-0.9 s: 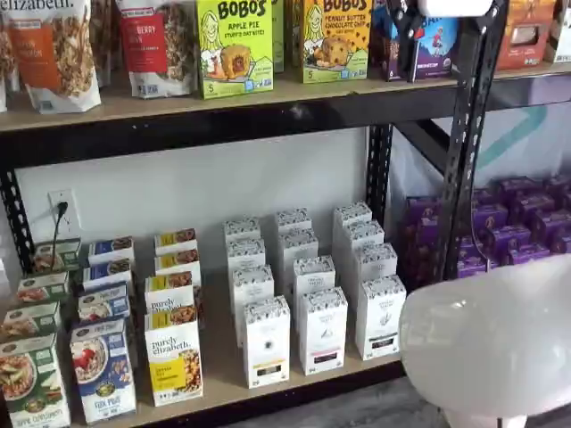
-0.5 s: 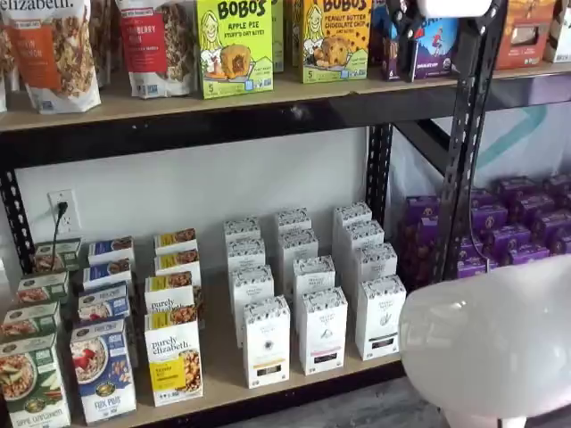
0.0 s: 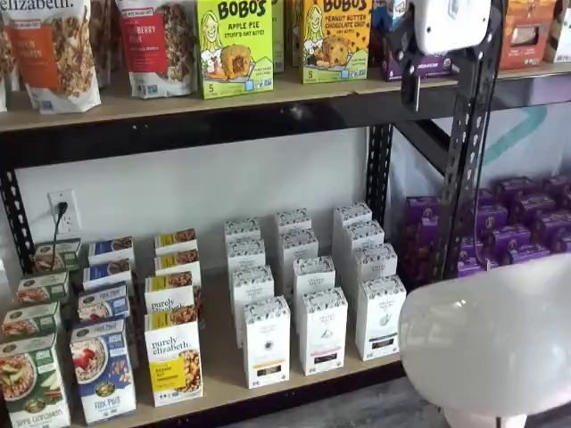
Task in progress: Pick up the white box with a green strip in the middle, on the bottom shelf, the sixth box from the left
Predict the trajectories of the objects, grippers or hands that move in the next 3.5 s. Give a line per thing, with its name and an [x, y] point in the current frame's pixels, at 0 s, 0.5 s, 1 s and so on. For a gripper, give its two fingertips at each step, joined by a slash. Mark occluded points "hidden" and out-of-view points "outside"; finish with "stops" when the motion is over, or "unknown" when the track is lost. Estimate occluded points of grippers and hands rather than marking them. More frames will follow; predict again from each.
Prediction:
white gripper with black fingers: [416, 110]/[474, 105] [407, 148]/[461, 143] [399, 186]/[449, 180] [390, 222]/[436, 216] [380, 248]/[423, 241] [370, 271]/[411, 264] [363, 282]/[402, 275] [365, 292]/[404, 284]

